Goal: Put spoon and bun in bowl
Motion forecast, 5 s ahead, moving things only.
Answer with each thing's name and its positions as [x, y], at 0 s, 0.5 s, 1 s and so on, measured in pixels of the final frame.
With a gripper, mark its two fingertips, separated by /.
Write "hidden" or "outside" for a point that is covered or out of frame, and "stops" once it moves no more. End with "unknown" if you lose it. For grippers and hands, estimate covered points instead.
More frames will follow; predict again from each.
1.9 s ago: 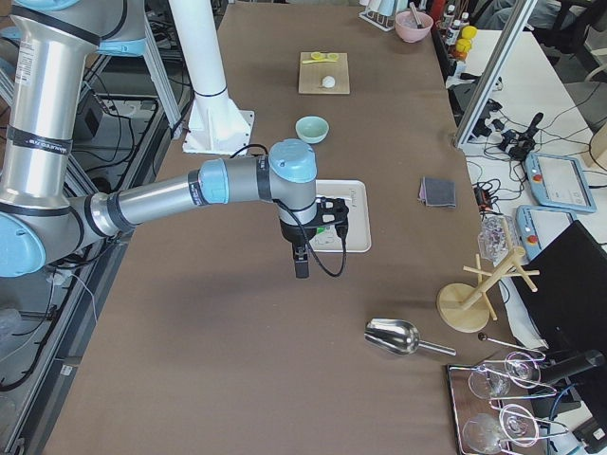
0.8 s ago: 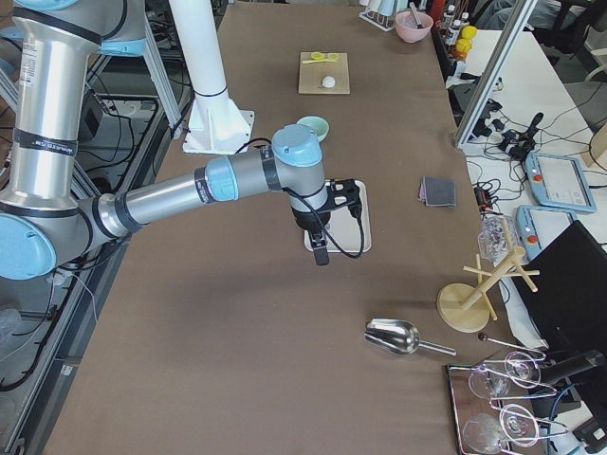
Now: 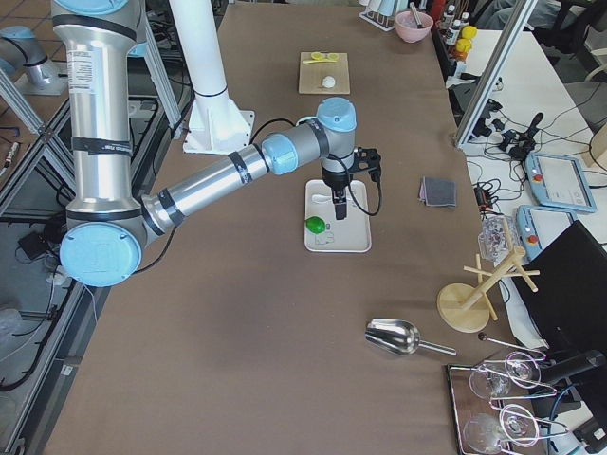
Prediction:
white spoon: [330, 199] [330, 199] [330, 199] [330, 199] [330, 199] [331, 192] [334, 173] [331, 150] [323, 128] [316, 134] [316, 134]
robot's left gripper: outside/[355, 1] [362, 5]/[353, 11] stops
robot's right gripper: [336, 193]/[340, 218] [333, 187]/[335, 208] [327, 186]/[330, 204] [329, 191]/[332, 204] [334, 196]/[336, 204] [338, 196]/[338, 200] [341, 183]/[341, 186] [342, 143]/[341, 146] [327, 128]/[324, 131] [320, 127]/[316, 131] [329, 115]/[317, 130]

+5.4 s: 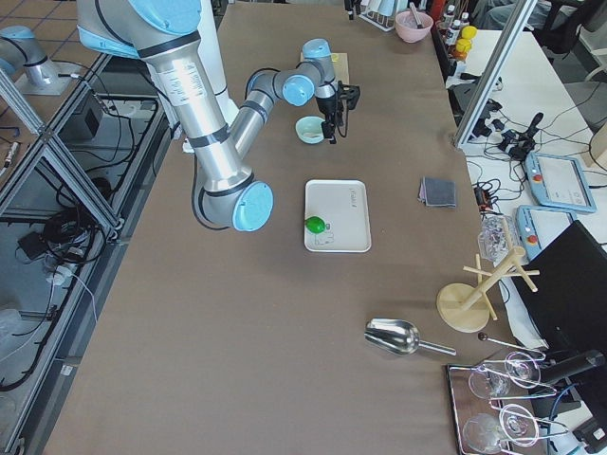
white round bun: hidden hidden [328, 82] [328, 82] [328, 82] [327, 86] [324, 99] [320, 111] [316, 123] stops
robot's left gripper: [355, 19]/[349, 24] [345, 44]/[339, 51] [338, 62]/[332, 71] [333, 76]/[327, 86] [330, 82]/[325, 90] [330, 87]/[328, 89] [329, 99]/[328, 100] [309, 119]/[308, 120] [310, 119]/[303, 124] [329, 101]/[321, 108] [359, 54]/[349, 60]
robot's right gripper: [340, 128]/[334, 144] [344, 167]/[346, 188] [336, 207]/[343, 231] [333, 216]/[340, 240] [333, 216]/[340, 240] [333, 216]/[340, 240] [333, 216]/[340, 240] [333, 217]/[339, 241] [332, 217]/[338, 241] [323, 236]/[326, 263] [298, 282]/[302, 314]

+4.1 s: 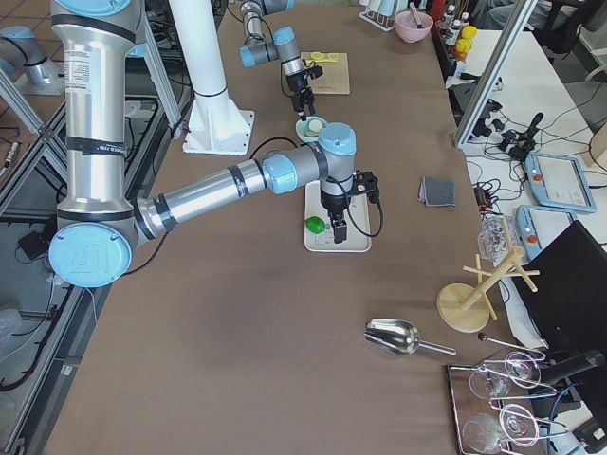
robot's left gripper: [311, 117]/[303, 123] [334, 97]/[326, 103] [361, 46]/[352, 53] outside/[353, 4] outside stops
robot's right gripper: [331, 217]/[338, 242] [320, 241]/[324, 268] [295, 286]/[299, 318] [287, 299]/[289, 332] [286, 303]/[288, 337] [287, 302]/[288, 336] [286, 302]/[287, 335] [283, 303]/[283, 337] stops

